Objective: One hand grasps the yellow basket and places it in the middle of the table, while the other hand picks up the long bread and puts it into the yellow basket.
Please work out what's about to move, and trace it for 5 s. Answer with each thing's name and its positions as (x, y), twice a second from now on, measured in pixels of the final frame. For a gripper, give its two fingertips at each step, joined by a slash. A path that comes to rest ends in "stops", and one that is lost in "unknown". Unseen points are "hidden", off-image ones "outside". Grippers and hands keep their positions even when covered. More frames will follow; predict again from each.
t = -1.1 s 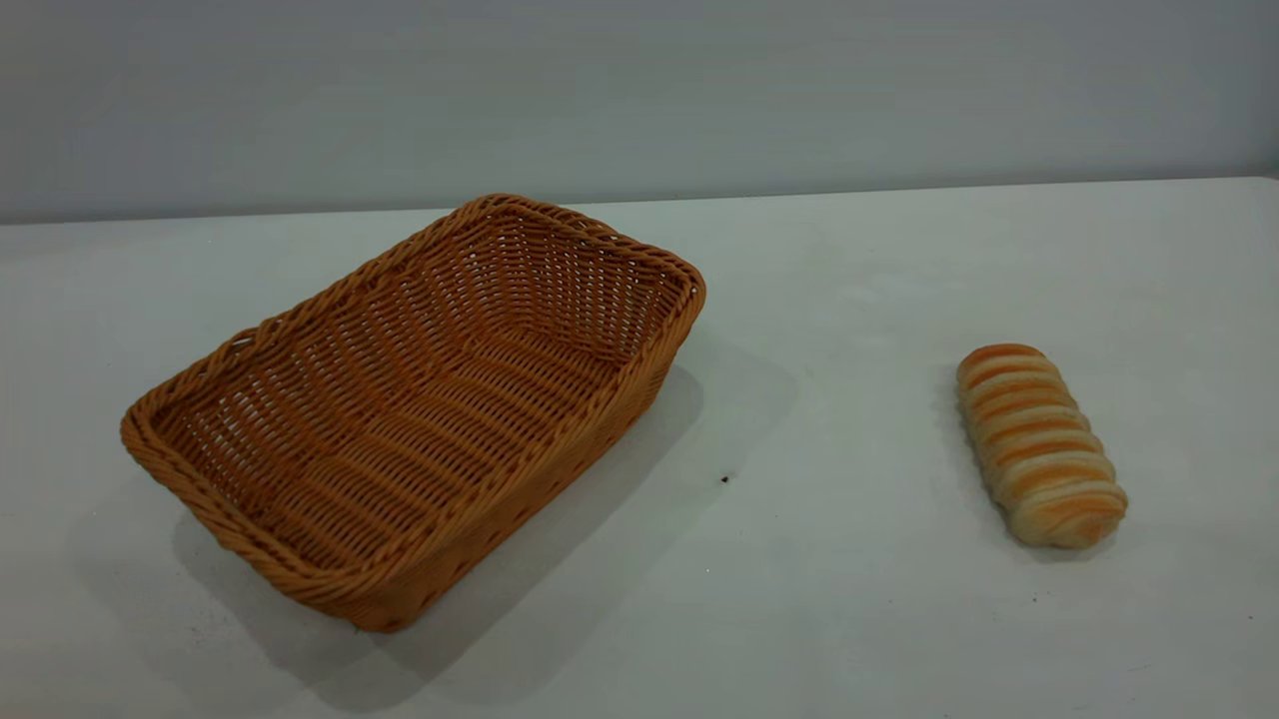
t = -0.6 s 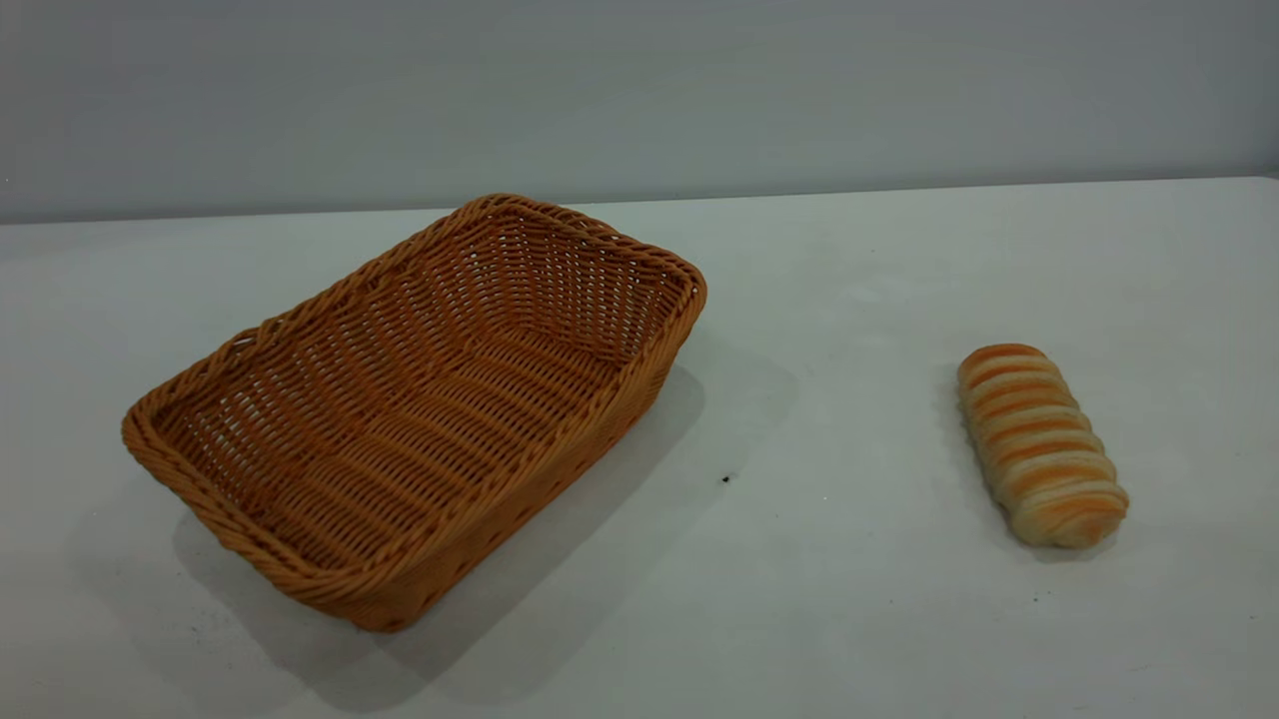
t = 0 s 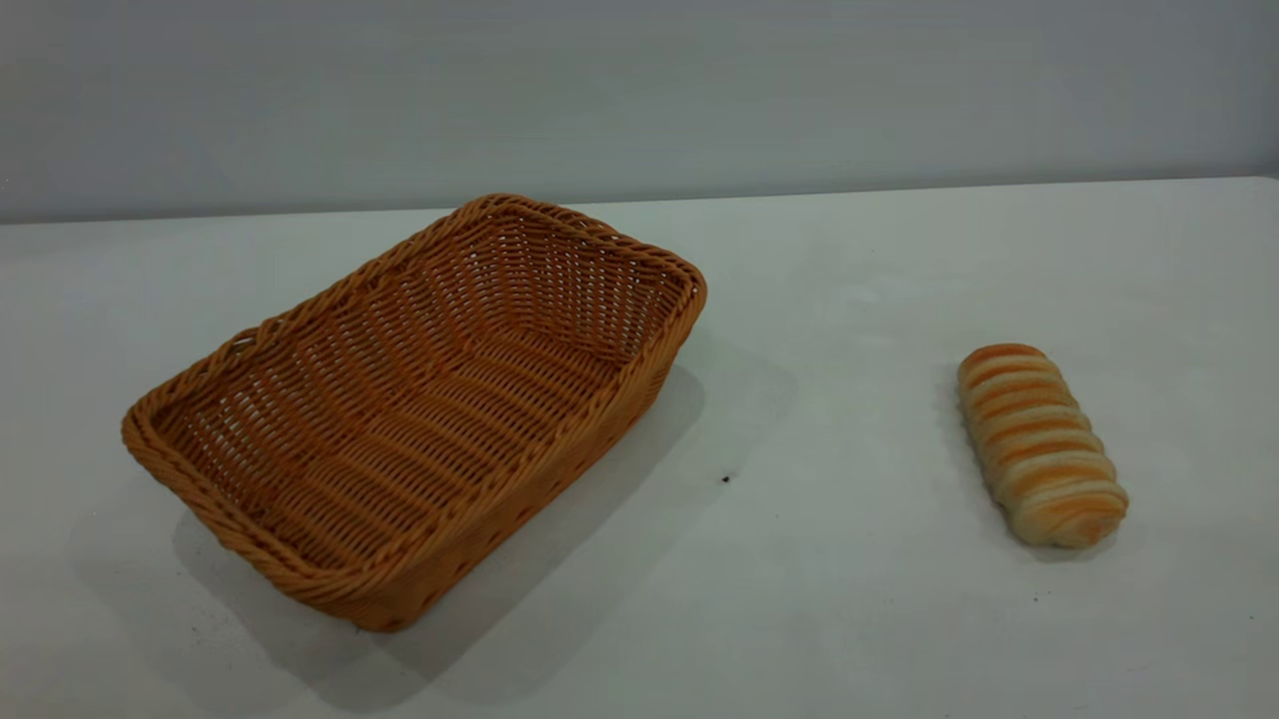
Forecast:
woven wicker basket: (414, 409) (414, 409) (414, 409) (414, 409) (414, 409) (433, 404) (503, 378) (583, 363) (605, 373) stops
long striped bread: (1041, 445) (1041, 445) (1041, 445) (1041, 445) (1041, 445) (1041, 445) (1041, 445) (1041, 445) (1039, 444) (1042, 372) (896, 339)
robot's left gripper: outside outside outside outside/(36, 316) (174, 528)/(267, 464) (243, 560)/(298, 513) (310, 407)/(325, 398) (388, 361)/(401, 359) (383, 406)/(434, 397) (239, 107)/(333, 97) outside
robot's right gripper: outside outside outside (949, 105)/(1028, 90) (863, 180)/(937, 162) (866, 174)/(941, 156) (1024, 142)/(1104, 143) (1107, 274)/(1188, 272) (1030, 406)/(1100, 402) (1029, 439)/(1039, 439) (940, 192)/(950, 191)

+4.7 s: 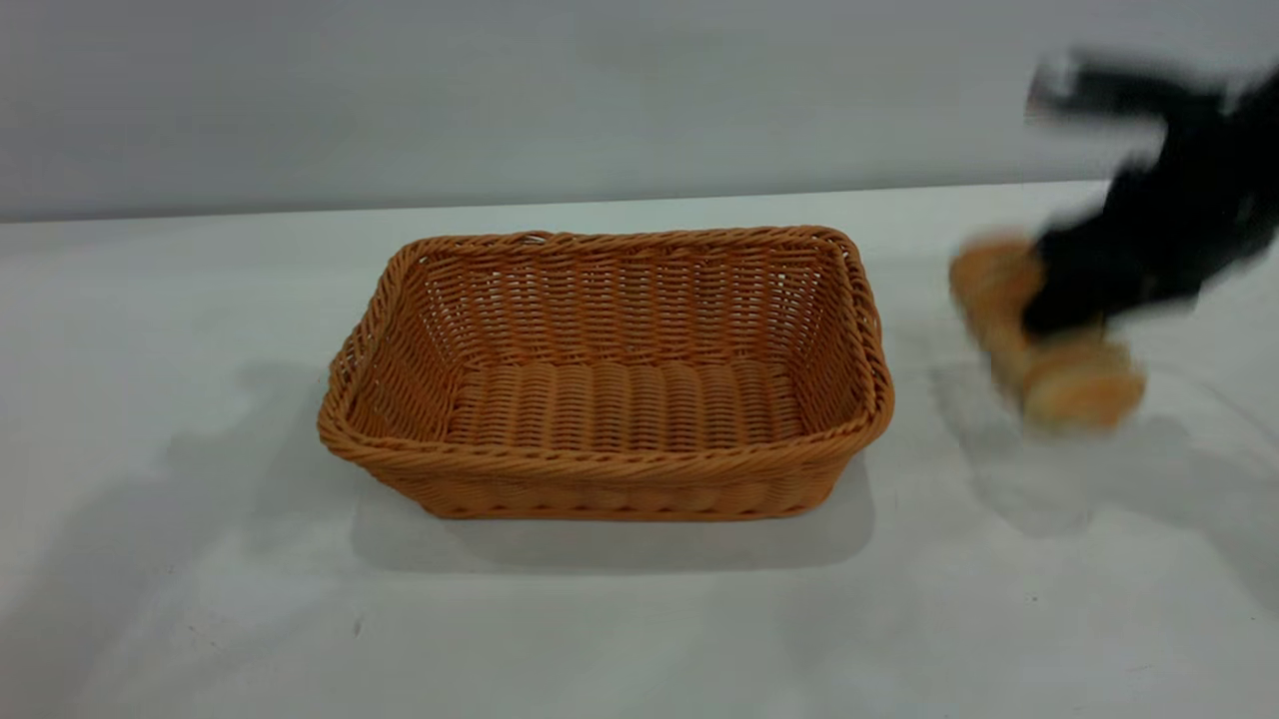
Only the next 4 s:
long striped bread: (1045, 334) (812, 341) (709, 370) (732, 401) stops
robot's right gripper: (1037, 351)/(1046, 350) (781, 246)/(791, 245) (693, 309)/(762, 291) (1258, 10)/outside outside outside outside outside outside

